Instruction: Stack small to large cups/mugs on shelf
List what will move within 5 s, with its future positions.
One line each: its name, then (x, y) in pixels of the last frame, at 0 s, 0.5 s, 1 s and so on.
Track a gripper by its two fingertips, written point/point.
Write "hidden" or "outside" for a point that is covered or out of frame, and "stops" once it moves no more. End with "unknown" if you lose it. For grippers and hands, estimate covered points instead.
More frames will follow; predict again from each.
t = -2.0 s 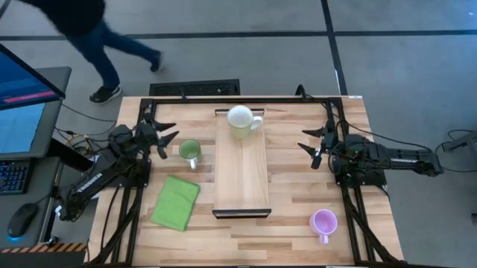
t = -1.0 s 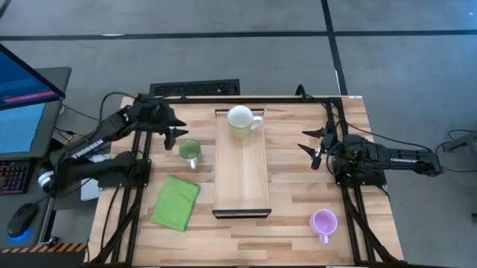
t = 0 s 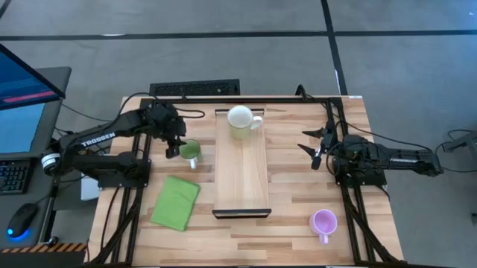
robot's left gripper: (186, 135)/(187, 142) (186, 135)/(186, 142) (186, 136)/(187, 143) (187, 138)/(188, 144) (190, 140)/(191, 147) (192, 140)/(193, 147) (192, 139)/(193, 145) (192, 139)/(194, 145) (191, 138)/(193, 144) (192, 140)/(192, 142) (193, 143)/(193, 143)

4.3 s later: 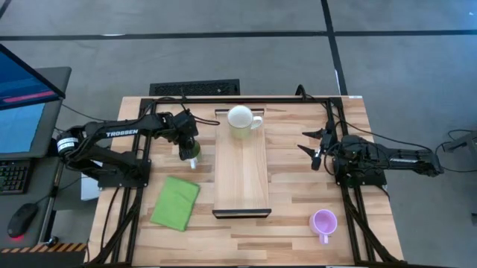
green and white mug: (191, 152) (191, 151) (191, 150) (192, 150) (189, 141) (199, 146) (211, 152) (226, 153) (234, 152) (237, 150) (240, 150)
robot's left gripper: (191, 139)/(193, 144) (193, 142)/(193, 143) (193, 142)/(193, 143) (192, 139)/(192, 139) (185, 130)/(185, 130) (193, 134)/(193, 134) (202, 143)/(202, 143) (218, 142)/(218, 142) (224, 143)/(224, 143) stops

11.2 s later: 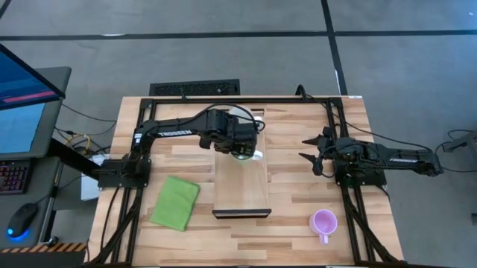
robot's left gripper: (230, 148)/(234, 149) (229, 150)/(235, 151) (229, 154)/(236, 155) (229, 152)/(236, 153) (230, 147)/(237, 148) (231, 148)/(237, 149) (230, 148)/(236, 148) (230, 148)/(236, 148) (224, 134)/(230, 136) (212, 105)/(217, 111) (196, 108)/(202, 115)

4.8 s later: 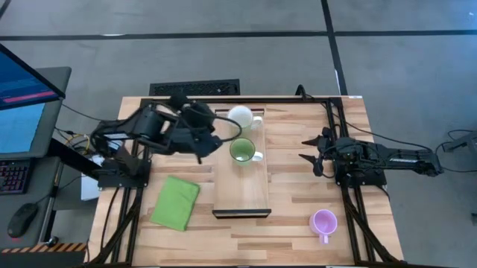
robot's left gripper: (208, 107)/(214, 113) (179, 117)/(185, 123) (171, 128)/(177, 132) (175, 139)/(180, 143) (186, 147)/(189, 153) (181, 127)/(184, 133) (179, 124)/(182, 129) (183, 130)/(186, 134) stops
robot's right gripper: (298, 155)/(301, 142) (298, 155)/(301, 142) (298, 155)/(301, 142) (298, 155)/(301, 142) (298, 154)/(301, 142) (298, 153)/(302, 141) (298, 153)/(302, 141) (298, 153)/(302, 141) (302, 150)/(304, 137) (307, 145)/(309, 134) (311, 150)/(318, 145)

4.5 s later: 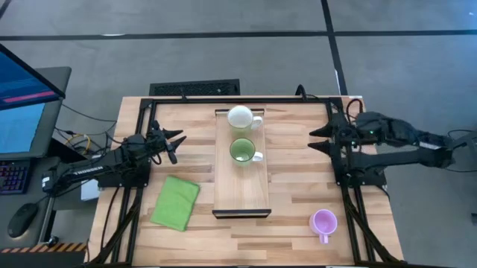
robot's right gripper: (307, 145)/(309, 134) (311, 150)/(318, 145) (313, 177)/(323, 173) (311, 217)/(323, 216) (317, 240)/(332, 238) (319, 241)/(335, 239) stops

